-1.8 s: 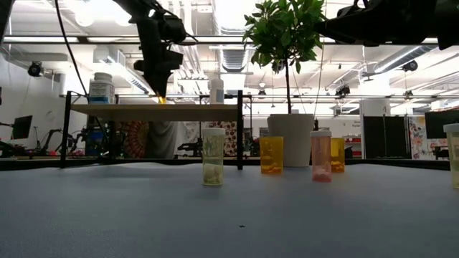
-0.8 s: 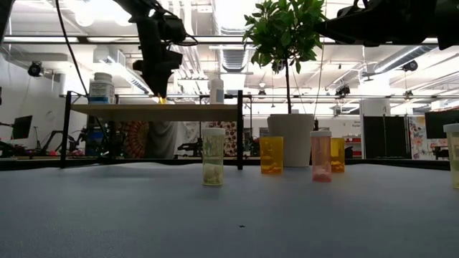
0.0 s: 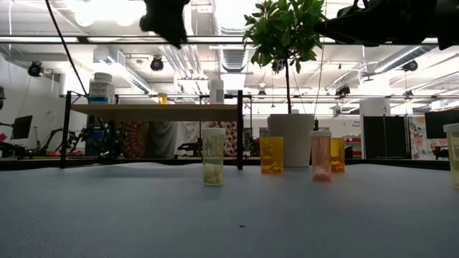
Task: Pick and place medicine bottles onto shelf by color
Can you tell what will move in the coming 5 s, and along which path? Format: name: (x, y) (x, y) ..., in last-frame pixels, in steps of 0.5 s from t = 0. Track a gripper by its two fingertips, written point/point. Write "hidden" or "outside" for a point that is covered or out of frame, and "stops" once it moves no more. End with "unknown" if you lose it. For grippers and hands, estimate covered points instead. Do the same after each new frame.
small white medicine bottle: hidden hidden hidden hidden hidden hidden (12, 107) (127, 48) (204, 22) (185, 68) (186, 94)
robot's left gripper: (181, 47)/(186, 41) (150, 31)/(153, 14) outside outside outside outside outside/(8, 114) (153, 8)/outside (191, 23)/(195, 16) (180, 66)/(185, 64) (184, 94)/(189, 93)

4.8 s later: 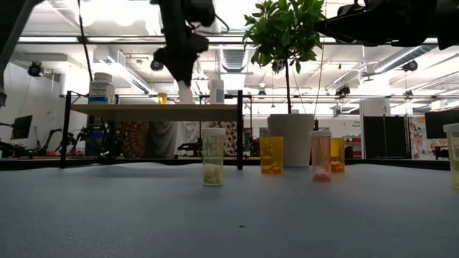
small white medicine bottle: (186, 93) (187, 95) (188, 96) (188, 96) (192, 96) (195, 97) (201, 97) (209, 97) (212, 97) (212, 97) hidden
robot's left gripper: (182, 88)/(186, 88) (185, 91)/(192, 91) (184, 81)/(190, 79) (182, 68)/(182, 67) (180, 98)/(181, 98) (189, 94)/(189, 94) (192, 103)/(192, 103) (202, 101)/(202, 101) (207, 100)/(207, 100) (209, 98)/(209, 98) (213, 73)/(214, 73)

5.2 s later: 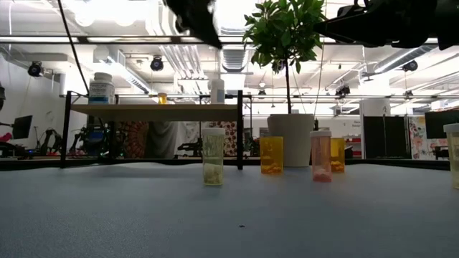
wide amber pill bottle: (271, 155) (271, 155) (271, 155) (271, 155) (271, 155) (271, 155) (258, 128) (237, 84) (208, 40) (191, 49) (187, 69)
robot's left gripper: (221, 46)/(221, 46) (221, 5)/(221, 5) (184, 8)/(184, 8) (155, 13)/(155, 13) (143, 2)/(142, 2) (142, 6)/(141, 5) (142, 5)/(141, 5) outside outside outside outside
robot's right gripper: (326, 26)/(314, 27) (320, 40)/(308, 47) (288, 41)/(284, 52) (261, 71)/(259, 75) (268, 129)/(263, 126) (270, 148)/(267, 145) (269, 145)/(269, 145) (251, 85)/(251, 85) (209, 18)/(209, 18) (192, 40)/(192, 40) (185, 62)/(185, 62)

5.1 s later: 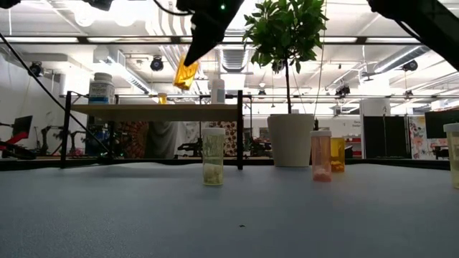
wide amber pill bottle: (186, 73) (186, 83) (186, 89) stops
robot's right gripper: (185, 65)/(185, 65) (186, 77)/(186, 77) (185, 81)/(185, 81) (185, 81)/(185, 81) (185, 81)/(185, 81) (185, 81)/(185, 81) (183, 79)/(184, 79) (182, 77)/(183, 76) (192, 54)/(192, 54) (212, 37)/(211, 39) (250, 49)/(249, 51)

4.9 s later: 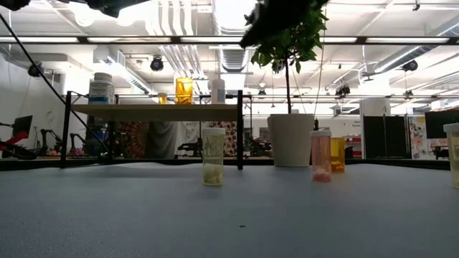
robot's left gripper: outside (170, 18)/(170, 18) (167, 54)/(167, 54) (169, 77)/(169, 77) (177, 89)/(177, 89) (183, 99)/(183, 99) (192, 70)/(192, 70) (227, 37)/(227, 37) (228, 68)/(229, 67) (209, 115)/(215, 111) (207, 136)/(213, 136)
robot's right gripper: (244, 44)/(243, 45) (280, 46)/(278, 47) (306, 52)/(303, 52) (323, 60)/(321, 59) (329, 44)/(326, 43) (330, 47)/(327, 46) (331, 51)/(328, 50) (331, 51)/(329, 51) (332, 54)/(329, 54) stops

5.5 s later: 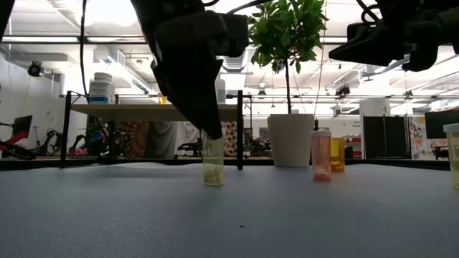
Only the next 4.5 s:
pale yellow pill bottle with white cap: (214, 156) (191, 93) (169, 64) (156, 70) (156, 84) (157, 95) stops
robot's left gripper: (212, 137)/(215, 136) (205, 96)/(207, 91) (159, 44)/(163, 41) (157, 73)/(162, 71) (155, 89)/(160, 88) (153, 92)/(158, 91) (156, 93)/(161, 92) stops

